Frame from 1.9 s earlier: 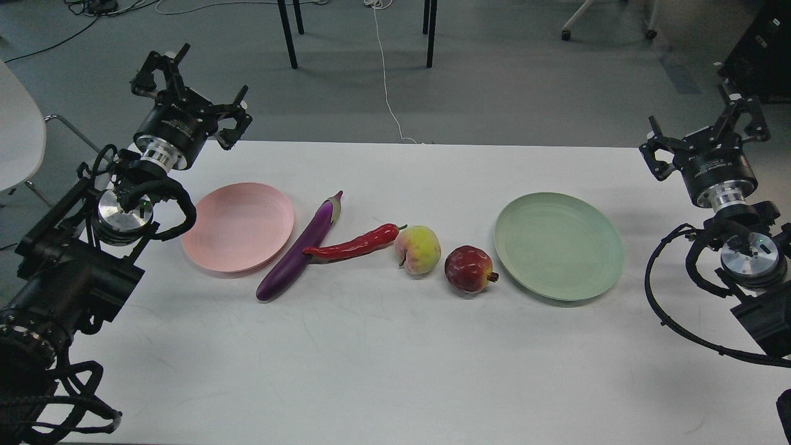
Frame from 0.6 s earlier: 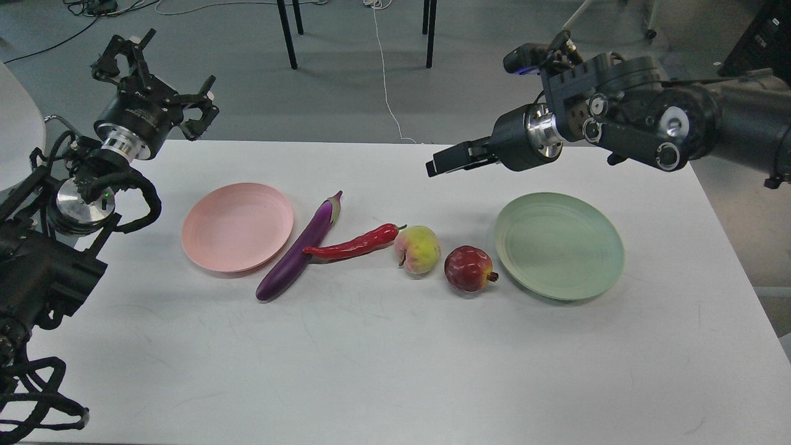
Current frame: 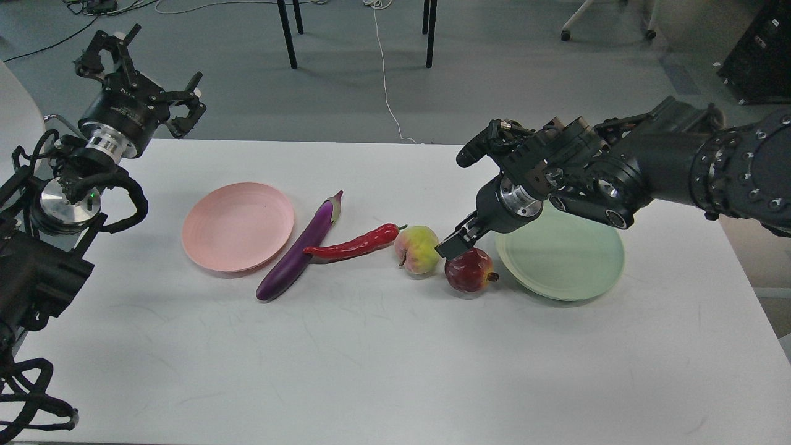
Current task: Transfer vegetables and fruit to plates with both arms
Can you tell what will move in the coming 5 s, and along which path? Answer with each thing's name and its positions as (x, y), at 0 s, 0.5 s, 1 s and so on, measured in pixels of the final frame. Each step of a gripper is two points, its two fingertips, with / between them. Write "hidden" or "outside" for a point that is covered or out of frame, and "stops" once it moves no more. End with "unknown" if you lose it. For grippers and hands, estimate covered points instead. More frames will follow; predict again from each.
dark red pomegranate: (470, 268) (471, 272) (494, 232) (562, 237) (567, 241) (545, 221) (536, 213) (535, 213) hidden hidden hidden
yellow-pink peach: (418, 250) (418, 250) (418, 250) (418, 250) (418, 250) (418, 250) (418, 250) (418, 250) (412, 246) (402, 240) (396, 233)
robot's left gripper: (140, 29)/(198, 71) (138, 32)/(196, 74) (139, 29)/(197, 72) (164, 32)/(218, 77) (164, 32)/(218, 77) (164, 32)/(219, 77) (161, 32)/(215, 77) (154, 31)/(209, 76) (148, 32)/(203, 78) (154, 38)/(206, 85) (160, 31)/(212, 79)
robot's right gripper: (441, 255)/(471, 227) (453, 281)/(474, 260) (464, 236)/(483, 221) (552, 239)/(579, 226) (556, 235)/(594, 219) (489, 215)/(525, 197) (412, 252)/(443, 226) (418, 246)/(452, 224) (415, 259)/(448, 239) (412, 257)/(435, 246) (391, 246)/(409, 235)

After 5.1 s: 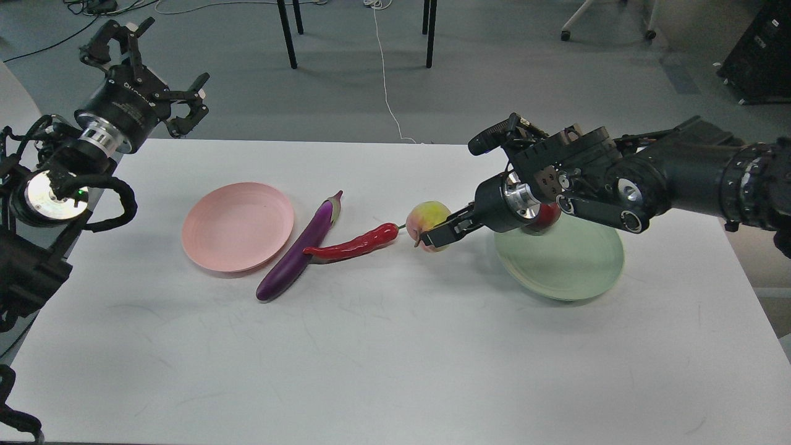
yellow-pink peach: (429, 225) (511, 238) (552, 251) (570, 266) (565, 263) stops
red chili pepper: (356, 245) (356, 245) (356, 245) (356, 245) (356, 245) (356, 245) (356, 245) (356, 245) (357, 246) (352, 241) (310, 199)
robot's left gripper: (155, 24)/(207, 74) (155, 24)/(208, 74) (157, 25)/(209, 75) (175, 26)/(223, 78) (304, 85)/(286, 121) (375, 218)/(337, 191) (381, 251)/(352, 223) (381, 261)/(358, 241) (371, 259)/(351, 242) (367, 260)/(361, 254) (292, 206)/(285, 200)
robot's right gripper: (416, 239)/(434, 228) (517, 245)/(537, 233) (546, 267)/(580, 246) (541, 188)/(578, 178) (558, 65)/(579, 96) (662, 24)/(625, 75) (754, 60)/(695, 102) (748, 54)/(689, 96) (741, 47)/(682, 90) stops

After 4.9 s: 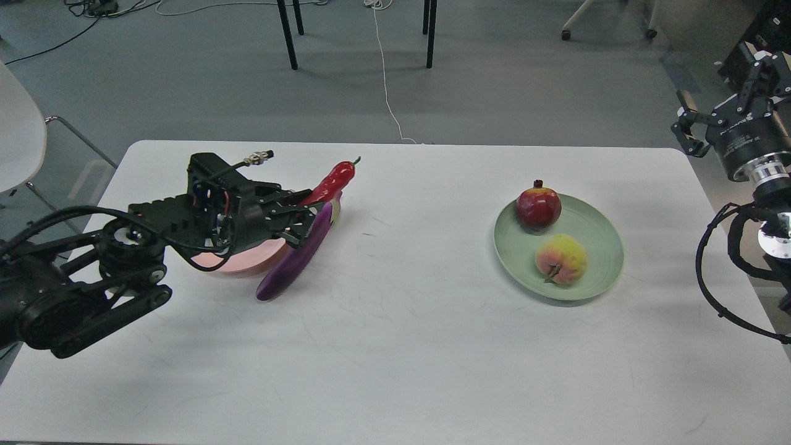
red chili pepper: (316, 197) (279, 209) (241, 221) (233, 224) stops
purple eggplant: (300, 248) (300, 248) (300, 248) (300, 248) (300, 248) (300, 248) (304, 249) (310, 250) (310, 250) (316, 250) (308, 228)
robot's left gripper: (322, 211)/(315, 206) (241, 214)/(230, 209) (252, 234)/(216, 219) (323, 242)/(290, 222) (333, 265)/(302, 243) (331, 262)/(300, 240) (334, 267)/(304, 246) (344, 267)/(313, 246) (339, 263)/(308, 241) (329, 261)/(317, 253) (325, 245)/(317, 239)
robot's right gripper: (742, 46)/(683, 89) (740, 43)/(681, 87) (742, 40)/(683, 85) (749, 41)/(689, 85) (750, 40)/(689, 85) (753, 39)/(692, 84) (759, 32)/(697, 78) stops

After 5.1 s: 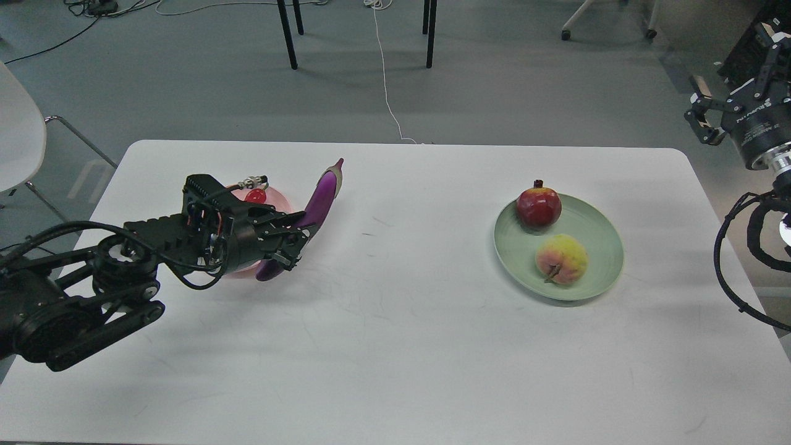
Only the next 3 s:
purple eggplant: (305, 222) (257, 214) (261, 226) (270, 229) stops
robot's left gripper: (313, 234)/(305, 227) (267, 225)/(256, 217) (276, 237)/(243, 215) (277, 203)/(236, 185) (230, 66)/(212, 103) outside/(217, 52) (167, 31)/(224, 69)
robot's right gripper: (758, 27)/(696, 74) (752, 28)/(691, 74) (758, 26)/(696, 73) (765, 17)/(701, 65) outside/(720, 39) outside/(734, 31) outside/(725, 61)

